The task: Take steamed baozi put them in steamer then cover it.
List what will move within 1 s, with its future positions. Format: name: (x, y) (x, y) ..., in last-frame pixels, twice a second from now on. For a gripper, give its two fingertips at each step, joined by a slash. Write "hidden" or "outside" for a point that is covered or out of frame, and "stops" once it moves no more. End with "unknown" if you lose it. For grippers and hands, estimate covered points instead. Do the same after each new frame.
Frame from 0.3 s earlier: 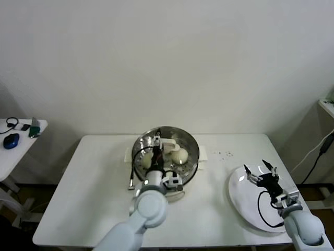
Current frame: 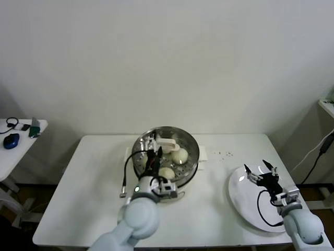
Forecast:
robot's left gripper: (154, 131)/(160, 147) (123, 138)/(138, 153) (85, 153)/(109, 160)

